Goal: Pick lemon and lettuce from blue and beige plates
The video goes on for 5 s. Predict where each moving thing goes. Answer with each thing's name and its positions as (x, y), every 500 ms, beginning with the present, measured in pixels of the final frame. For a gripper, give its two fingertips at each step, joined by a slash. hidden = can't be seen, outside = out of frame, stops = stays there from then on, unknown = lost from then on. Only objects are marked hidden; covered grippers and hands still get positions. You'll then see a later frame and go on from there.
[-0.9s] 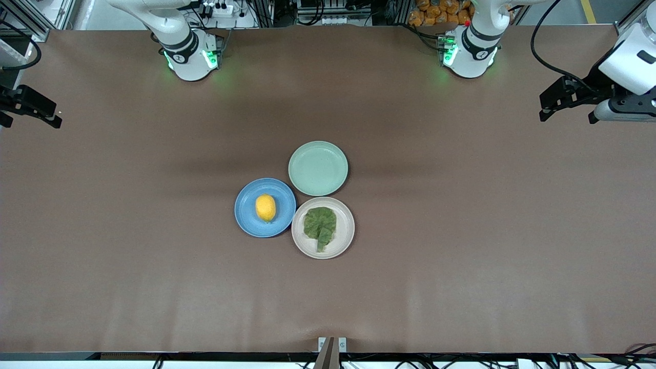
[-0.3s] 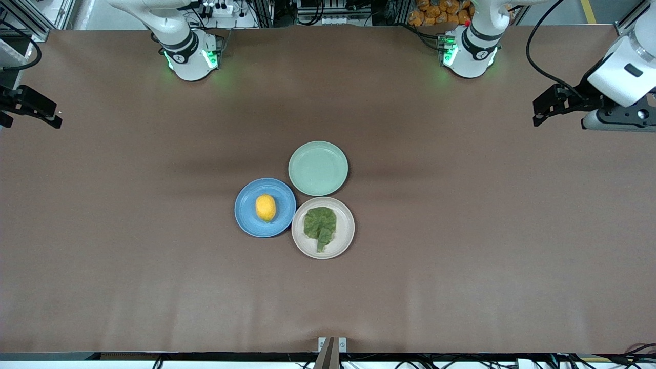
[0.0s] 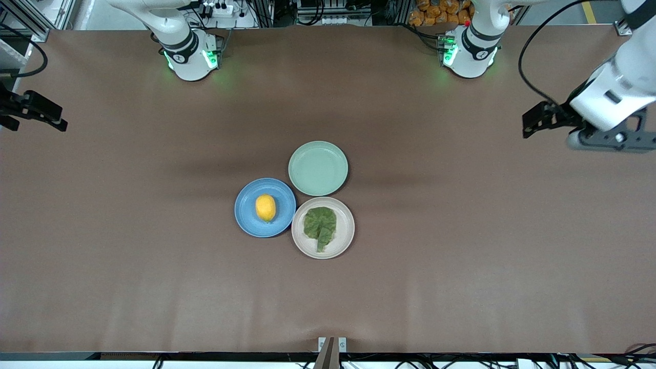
yellow lemon: (265, 207) (265, 207) (265, 207) (265, 207) (265, 207) (265, 207) (265, 207) (265, 207) (261, 208) (244, 209) (201, 206)
robot's left gripper: (526, 135)/(568, 138) (480, 166)/(519, 168) (418, 202)/(453, 199) (373, 221)/(403, 215) (340, 232)/(369, 228) (318, 233)/(346, 231) (311, 229)/(337, 229) (310, 229)/(336, 229) (312, 230)/(336, 230) (322, 233)/(327, 233) (327, 236)/(328, 236)
robot's right gripper: (20, 127)/(65, 128) (65, 149)/(106, 147) (138, 177)/(174, 176) (202, 192)/(234, 196) (235, 201)/(263, 204) (250, 200)/(277, 202) (253, 203)/(279, 205) (254, 205)/(278, 207) (255, 208)/(272, 209) (236, 204)/(255, 206) (189, 201)/(209, 202)

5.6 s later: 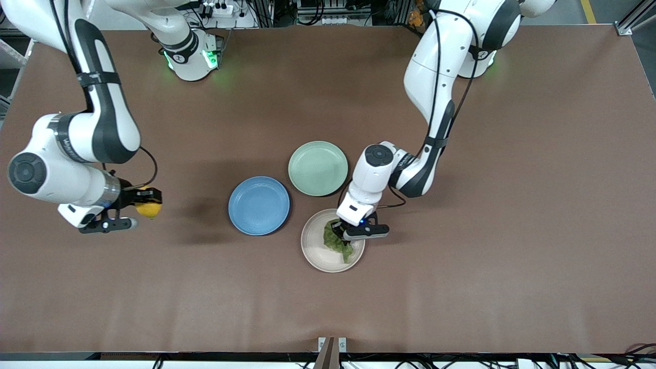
green lettuce leaf: (338, 239) (363, 233) (409, 222) (424, 230) (439, 238) (452, 245) stops
robot's left gripper: (345, 244)/(346, 244) (367, 230)/(367, 230) (415, 221)/(416, 221) (459, 228)/(460, 228) (477, 232)/(480, 231) (476, 233)/(500, 229) (479, 210)/(511, 204) (485, 178)/(518, 172) (497, 161)/(531, 154) (521, 158)/(558, 152) (537, 129)/(579, 128)
robot's right gripper: (138, 203)/(158, 200) (129, 206)/(148, 203) (141, 206)/(159, 203) (146, 207)/(164, 204) (135, 212)/(162, 207) (121, 207)/(149, 204) (108, 187)/(138, 188) (85, 163)/(116, 164) (55, 148)/(91, 149) (31, 136)/(71, 137) (23, 124)/(65, 125)

